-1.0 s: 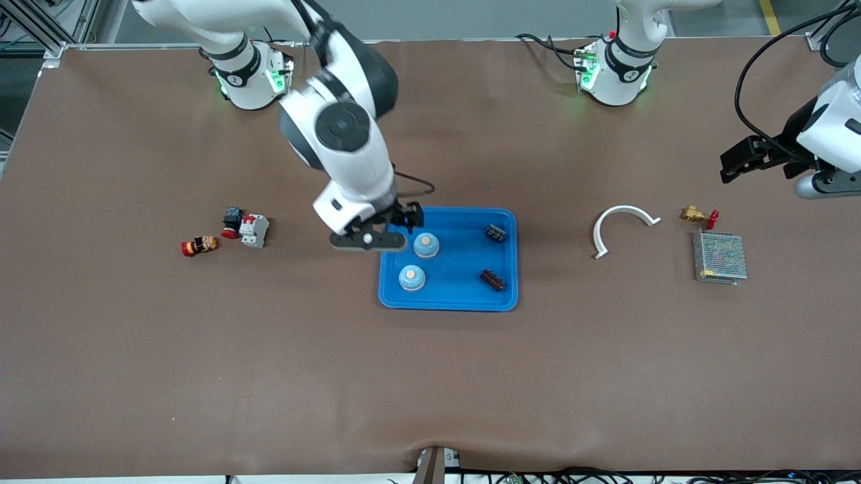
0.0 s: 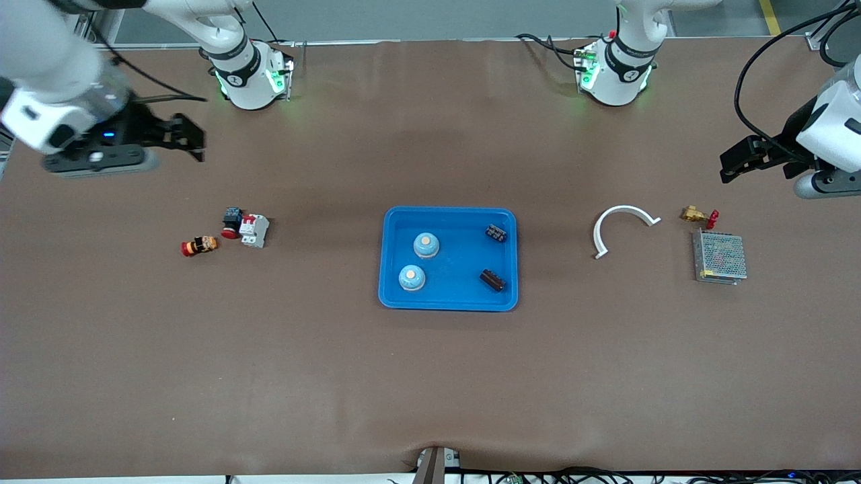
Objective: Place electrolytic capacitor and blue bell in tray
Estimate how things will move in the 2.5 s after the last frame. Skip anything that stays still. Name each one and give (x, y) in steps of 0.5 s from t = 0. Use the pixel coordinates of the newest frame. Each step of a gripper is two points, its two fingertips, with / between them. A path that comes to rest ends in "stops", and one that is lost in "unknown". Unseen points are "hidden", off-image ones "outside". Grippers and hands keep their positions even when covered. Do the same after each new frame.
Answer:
robot's right gripper: (148, 163)/(201, 157) (88, 164)/(141, 160) (62, 164)/(115, 162) stops

